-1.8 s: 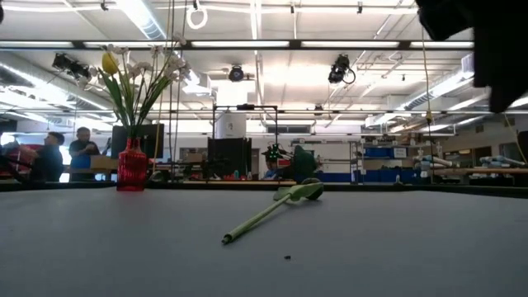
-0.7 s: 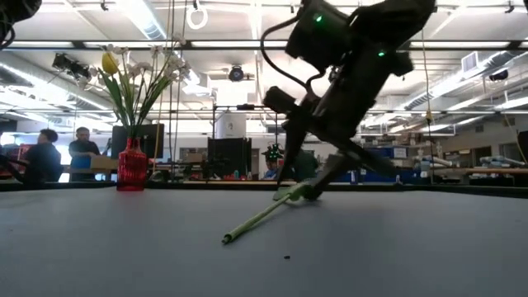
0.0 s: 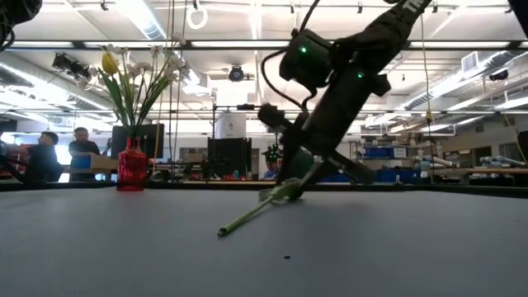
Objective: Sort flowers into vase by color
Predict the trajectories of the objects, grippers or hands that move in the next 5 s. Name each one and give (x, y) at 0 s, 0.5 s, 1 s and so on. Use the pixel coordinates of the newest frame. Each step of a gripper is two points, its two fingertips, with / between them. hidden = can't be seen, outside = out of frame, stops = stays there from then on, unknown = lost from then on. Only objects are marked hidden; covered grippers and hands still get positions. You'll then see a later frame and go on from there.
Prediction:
artificial flower with green stem: (269, 202) (266, 206) (229, 140) (186, 51) (166, 71) (148, 66) hidden hidden hidden hidden hidden
robot's right gripper: (276, 192)/(291, 202) (264, 205)/(266, 206) (233, 116)/(234, 118) (208, 37)/(209, 38) (209, 30)/(210, 32) (206, 10)/(206, 12) outside outside outside outside outside

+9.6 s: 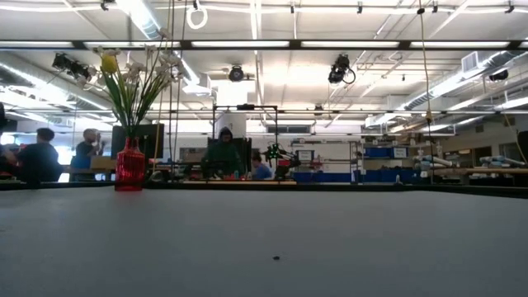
artificial flower with green stem: hidden (81, 22) (53, 30) hidden hidden hidden hidden hidden hidden hidden hidden
robot's right gripper: outside outside outside outside outside/(301, 0) outside/(299, 8) outside outside outside stops

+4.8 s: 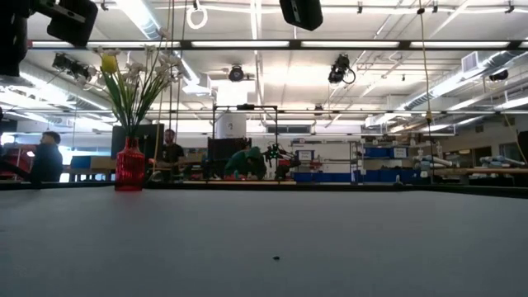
robot's right gripper: outside outside outside outside/(227, 0) outside/(230, 1) outside outside outside outside/(228, 1) outside/(229, 5) outside/(232, 13)

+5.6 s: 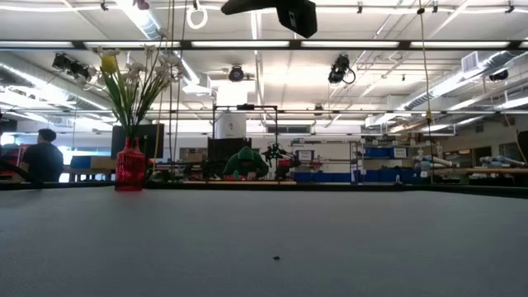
robot's left gripper: outside outside outside outside outside outside (124, 1)/(124, 1) (135, 14)/(135, 14) (142, 35)/(142, 35) (145, 50)/(145, 50) (143, 62)/(143, 62)
robot's right gripper: outside/(230, 14) outside outside outside outside outside outside outside (376, 15)/(376, 15) (382, 30)/(382, 30) (367, 45)/(367, 45)

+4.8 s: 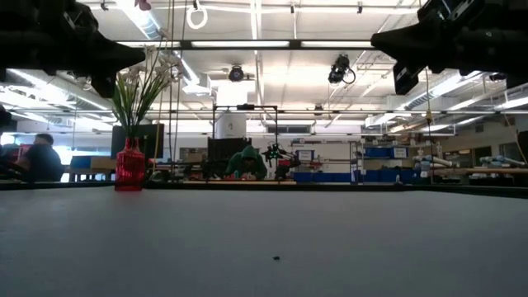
robot's left gripper: (144, 55)/(144, 55) (143, 69)/(143, 69) (142, 72)/(142, 72) (142, 81)/(142, 81) (141, 85)/(141, 85) (142, 86)/(142, 86) (142, 87)/(142, 87) (141, 86)/(141, 86) (138, 83)/(138, 83) stops
robot's right gripper: (372, 40)/(372, 40) (384, 49)/(384, 49) (390, 62)/(390, 62) (404, 69)/(404, 69) (408, 83)/(408, 83) (411, 80)/(411, 80) (408, 79)/(408, 79) (410, 78)/(410, 78) (415, 79)/(415, 79) (412, 77)/(409, 81) (414, 73)/(411, 76)

